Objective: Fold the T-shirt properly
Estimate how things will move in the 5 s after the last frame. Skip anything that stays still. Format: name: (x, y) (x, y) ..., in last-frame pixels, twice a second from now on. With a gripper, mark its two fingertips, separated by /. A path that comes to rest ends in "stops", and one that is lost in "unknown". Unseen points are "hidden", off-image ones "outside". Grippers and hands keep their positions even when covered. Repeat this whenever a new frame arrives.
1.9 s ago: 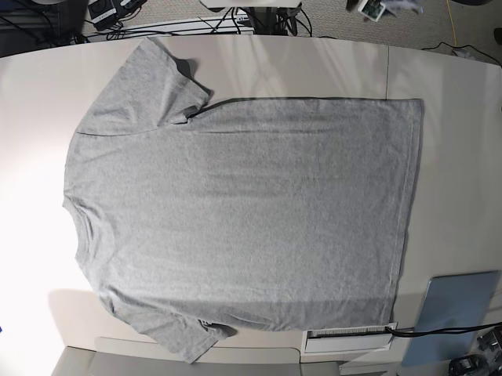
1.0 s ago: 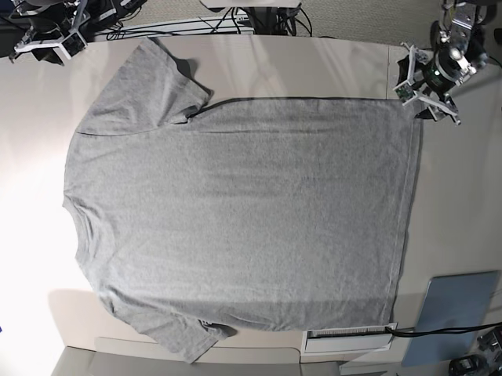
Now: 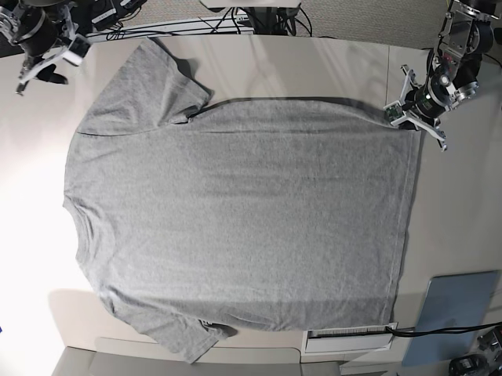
grey T-shirt with black lettering: (235, 206) (235, 206) (235, 207) (231, 184) (229, 184) (230, 194) (232, 203) (233, 208) (233, 209) (233, 209) (231, 193)
left gripper: (67, 82)/(41, 76) (101, 91)/(77, 84) (123, 104)/(112, 102) (110, 81)/(104, 82) (91, 92)/(84, 92) (83, 127)/(77, 126) (92, 171)/(85, 170) (95, 188)/(90, 188) (85, 209)/(66, 201) (84, 180)/(72, 178) (81, 140)/(75, 142)
right gripper: (397, 123)/(402, 128) (398, 123)/(402, 128) (398, 123)/(402, 128) (404, 92)/(408, 97) (409, 92)/(413, 96) (406, 117)/(410, 121) (409, 151)/(413, 156) (408, 176)/(411, 181) (403, 174)/(431, 185) (390, 167)/(404, 174) (382, 141)/(386, 146)

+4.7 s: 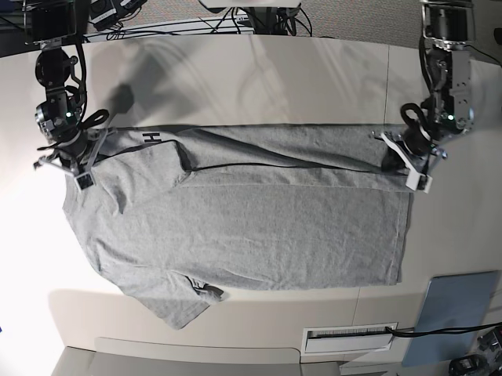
grey T-shirt with black lettering: (233, 209) (229, 181) (225, 154) (226, 141) stops
left gripper: (85, 163)/(78, 164) (79, 125)/(73, 127) (73, 87)/(67, 89) (69, 103)/(53, 107) (66, 154)/(35, 163) (71, 174)/(37, 181) (87, 170)/(44, 172) (101, 185)/(61, 183) (100, 217)/(82, 207) (111, 226)/(98, 216) (113, 224)/(106, 217)
right gripper: (384, 164)/(387, 169) (380, 125)/(384, 130) (377, 86)/(381, 91) (382, 103)/(395, 110) (392, 158)/(420, 168) (386, 212)/(391, 221) (384, 209)/(389, 220) (379, 211)/(383, 222) (373, 209)/(377, 217) stops

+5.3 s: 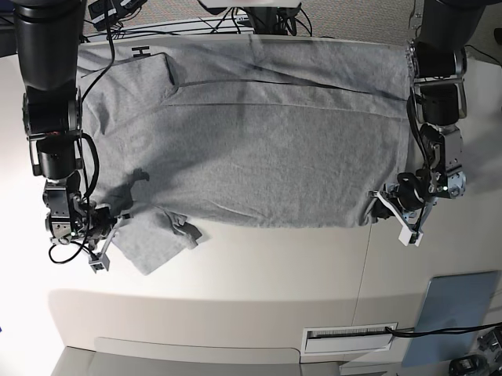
grey T-shirt with black lettering: (229, 139) (228, 131) (228, 123) (224, 114) (224, 109) (234, 109) (248, 110) (261, 111) (260, 110) (224, 110) (220, 110)
left gripper: (115, 222)/(110, 219) (92, 195)/(87, 193) (70, 168)/(64, 168) (66, 130)/(60, 130) (65, 108)/(58, 108) (68, 109)/(50, 110) (73, 114)/(40, 116) (78, 118)/(31, 122) stops
right gripper: (373, 208)/(376, 216) (379, 192)/(383, 199) (386, 175)/(390, 181) (387, 143)/(390, 150) (390, 132)/(394, 138) (401, 131)/(404, 137) (413, 130)/(416, 137) (424, 130)/(428, 136) (359, 122)/(363, 128) (265, 113)/(269, 119) (238, 117)/(255, 146)

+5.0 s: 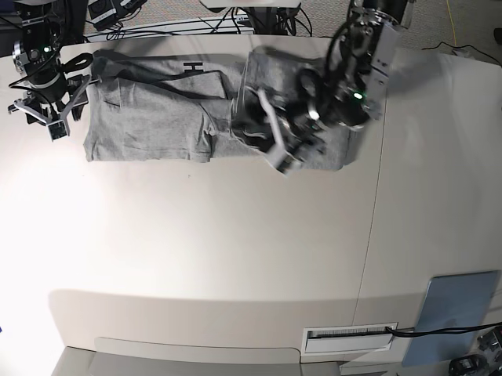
grey T-shirt with black lettering: (220, 110) (220, 110) (220, 110) (209, 110) (190, 110) (172, 111) (210, 114) (223, 118) (226, 114) stops
left gripper: (78, 120)/(31, 123) (76, 120)/(29, 122) (96, 105)/(79, 114) (97, 103)/(92, 113) (84, 109)/(80, 118) (79, 121)/(74, 129) (176, 139)/(169, 146) (268, 132)/(263, 137) (273, 85)/(249, 135) (146, 192)/(88, 185) (114, 180)/(61, 174)
right gripper: (238, 117)/(255, 146) (250, 117)/(278, 137) (254, 122)/(282, 141) (258, 123)/(286, 142) (263, 122)/(292, 140) (271, 121)/(298, 141) (273, 123)/(300, 140) (273, 123)/(298, 140) (279, 102)/(298, 133) (286, 89)/(314, 112) (257, 76)/(283, 95)

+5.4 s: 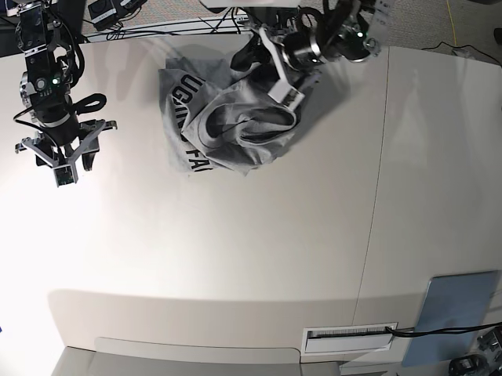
grey T-shirt with black lettering: (226, 114) (226, 114) (226, 114) (226, 114) (227, 113) (230, 112) (233, 111) (235, 110) (243, 112) (255, 117) (257, 117)
right gripper: (233, 66)/(259, 81) (245, 64)/(272, 79) (257, 62)/(285, 78) (253, 72)/(273, 81) (269, 75)/(275, 79) (288, 77)/(293, 82) (278, 80)/(283, 85) (267, 83)/(272, 88) (273, 104)/(278, 109) (295, 140)/(301, 146) (292, 149)/(306, 159)

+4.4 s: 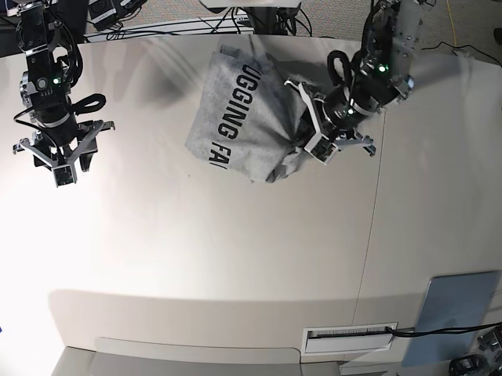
grey T-shirt with black lettering: (255, 117) (257, 117) (264, 120) (271, 123) (278, 126) (280, 129) (285, 144) (281, 151) stops
left gripper: (85, 171)/(38, 166) (85, 171)/(38, 166) (90, 179)/(54, 177) (95, 190)/(75, 190) (119, 195)/(111, 197) (199, 174)/(193, 177) (206, 145)/(201, 149) (189, 111)/(183, 114) (136, 33)/(129, 36) outside outside
right gripper: (296, 139)/(300, 143) (292, 147)/(305, 156) (293, 136)/(304, 144) (294, 119)/(302, 126) (294, 96)/(300, 101) (294, 66)/(300, 71) (311, 118)/(316, 124) (332, 143)/(337, 150) (369, 48)/(375, 53) outside outside

